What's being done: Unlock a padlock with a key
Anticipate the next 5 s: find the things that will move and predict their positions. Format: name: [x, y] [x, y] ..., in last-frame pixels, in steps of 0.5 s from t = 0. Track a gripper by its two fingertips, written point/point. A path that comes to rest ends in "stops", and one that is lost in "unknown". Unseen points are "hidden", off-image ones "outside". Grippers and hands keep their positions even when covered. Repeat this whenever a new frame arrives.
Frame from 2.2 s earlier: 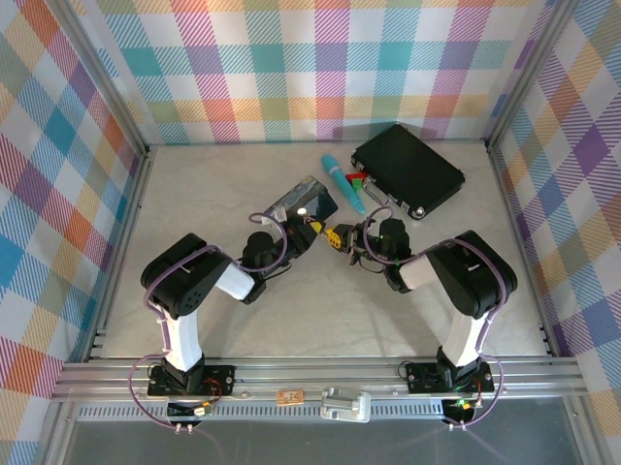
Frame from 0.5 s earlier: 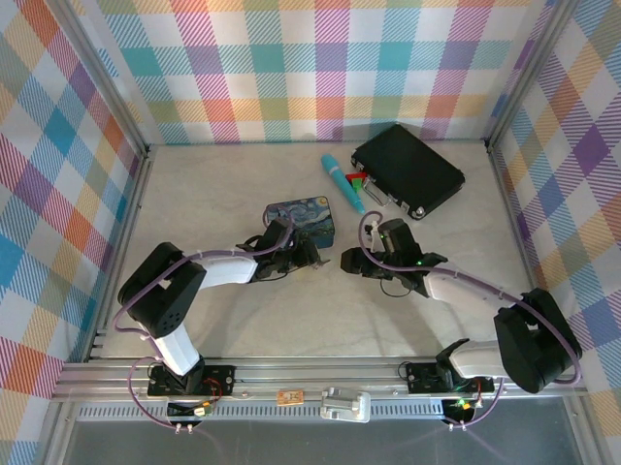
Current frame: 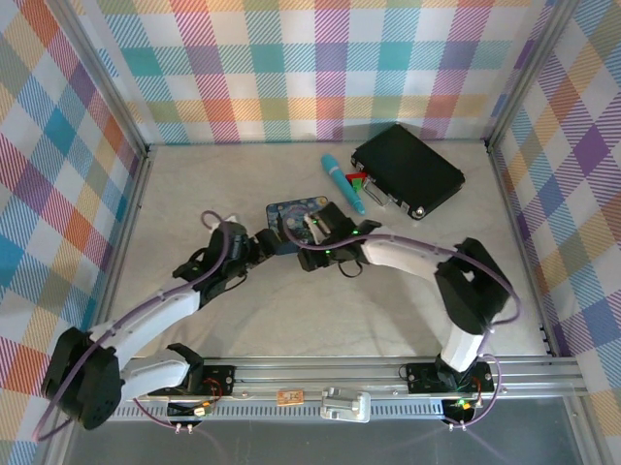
robot's left gripper: [252, 245]/[273, 234] [224, 258]/[243, 243] [229, 257]/[248, 243] [234, 255]/[251, 242] [266, 255]/[277, 248] [282, 252]/[288, 248] [262, 243]/[270, 238] [241, 247]/[250, 240] [237, 252]/[246, 245] [234, 251]/[243, 245] [238, 255]/[246, 248]
robot's right gripper: [304, 258]/[320, 250] [307, 268]/[317, 259] [309, 264]/[317, 257] [310, 253]/[311, 252] [303, 261]/[303, 261] [301, 261]/[301, 261] [298, 261]/[313, 250] [292, 257]/[314, 250] [295, 255]/[312, 252] [296, 252]/[307, 248] [292, 251]/[301, 245]

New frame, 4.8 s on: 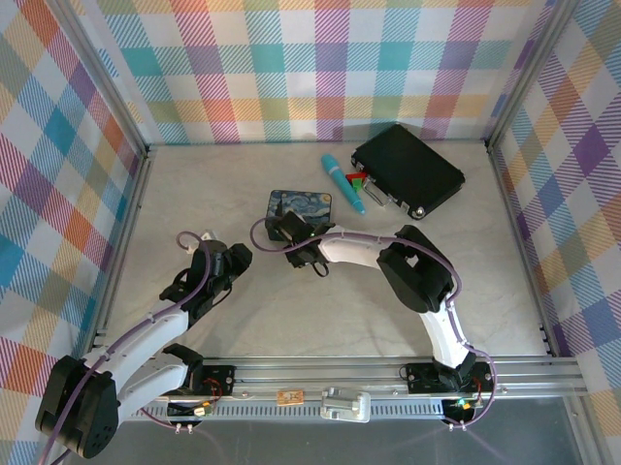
blue Starry Night tin box: [299, 217] [291, 215] [283, 214] stops
robot's left gripper: [234, 252]/[243, 246] [249, 254]/[256, 249] [266, 246]/[273, 241] [268, 241]/[275, 235] [262, 240]/[268, 235] [272, 241]/[278, 235] [275, 230]/[280, 224] [279, 232]/[283, 228] [283, 227]/[284, 226] stops
robot's right gripper: [295, 252]/[305, 247] [292, 252]/[299, 246] [284, 248]/[288, 242] [282, 248]/[288, 241] [286, 246]/[287, 245] [288, 240]/[289, 239] [288, 244]/[289, 243] [288, 247]/[289, 247] [289, 246]/[291, 245] [297, 232]/[315, 229] [301, 204]/[323, 205]

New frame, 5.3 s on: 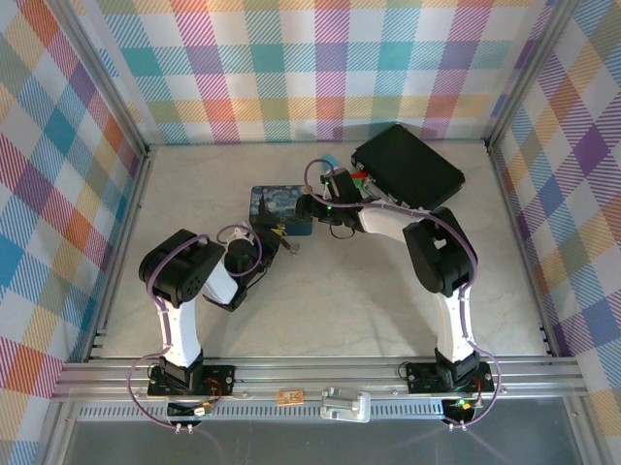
keys with black grip: [288, 246] [282, 241] [278, 241] [273, 245] [286, 254] [323, 293] [332, 303] stops
robot's left gripper: [277, 229]/[277, 229] [270, 228]/[270, 228] [261, 228]/[261, 228] [253, 232]/[253, 231] [275, 230]/[276, 230] [329, 273]/[330, 273] [328, 276]/[341, 276] [258, 226]/[288, 222] [166, 238]/[199, 226] [186, 237]/[217, 232] [188, 229]/[221, 224]
robot's right gripper: [301, 204]/[320, 208] [303, 207]/[319, 213] [303, 207]/[317, 213] [304, 204]/[323, 210] [322, 221]/[351, 219] [362, 242]/[395, 241] [386, 241]/[419, 242] [409, 226]/[443, 227] [415, 225]/[447, 227] [415, 221]/[448, 223] [413, 221]/[446, 222]

